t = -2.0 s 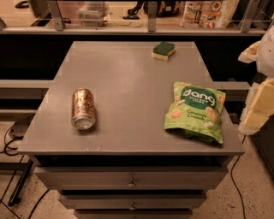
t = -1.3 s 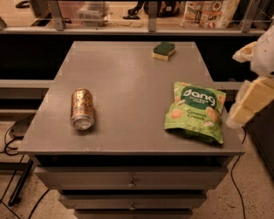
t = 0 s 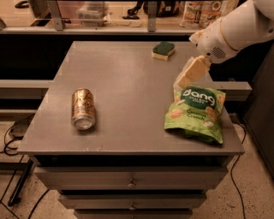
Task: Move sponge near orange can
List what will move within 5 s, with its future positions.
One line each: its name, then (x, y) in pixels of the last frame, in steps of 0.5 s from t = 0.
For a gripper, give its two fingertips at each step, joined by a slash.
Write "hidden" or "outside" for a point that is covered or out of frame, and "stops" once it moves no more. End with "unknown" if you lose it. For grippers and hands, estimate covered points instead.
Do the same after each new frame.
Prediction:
green and yellow sponge: (164, 51) (164, 51) (164, 51) (164, 51) (164, 51) (164, 51) (164, 51) (160, 49) (157, 48) (153, 46) (148, 44)
robot gripper: (176, 88)/(190, 39) (170, 84)/(188, 38) (163, 74)/(187, 35) (157, 63)/(185, 33) (153, 58)/(183, 34) (151, 56)/(180, 38) (150, 57)/(178, 43) (153, 54)/(172, 43) (155, 51)/(166, 44) (155, 45)/(158, 41) (147, 36)/(148, 33)

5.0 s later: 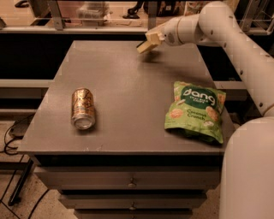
green and yellow sponge: (148, 44) (151, 55) (150, 57) (145, 58) (145, 58) (145, 58) (145, 58) (145, 58) (145, 58) (143, 57) (140, 55)
robot gripper: (147, 36)/(148, 33) (143, 33)/(145, 30) (141, 35)/(143, 31) (139, 39)/(142, 34) (136, 47)/(142, 38) (134, 55)/(146, 39) (132, 60)/(156, 32) (133, 63)/(157, 38) (133, 68)/(157, 46) (133, 68)/(150, 52) (133, 62)/(144, 51)

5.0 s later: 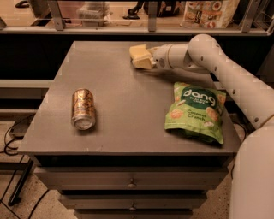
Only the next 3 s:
green and yellow sponge: (140, 55) (126, 49) (118, 50) (118, 58) (119, 73) (114, 84) (111, 89)
robot gripper: (133, 62)/(144, 51) (122, 59)/(132, 44) (115, 61)/(125, 44) (115, 69)/(125, 52) (116, 83)/(126, 67) (111, 95)/(121, 78) (107, 102)/(119, 82)

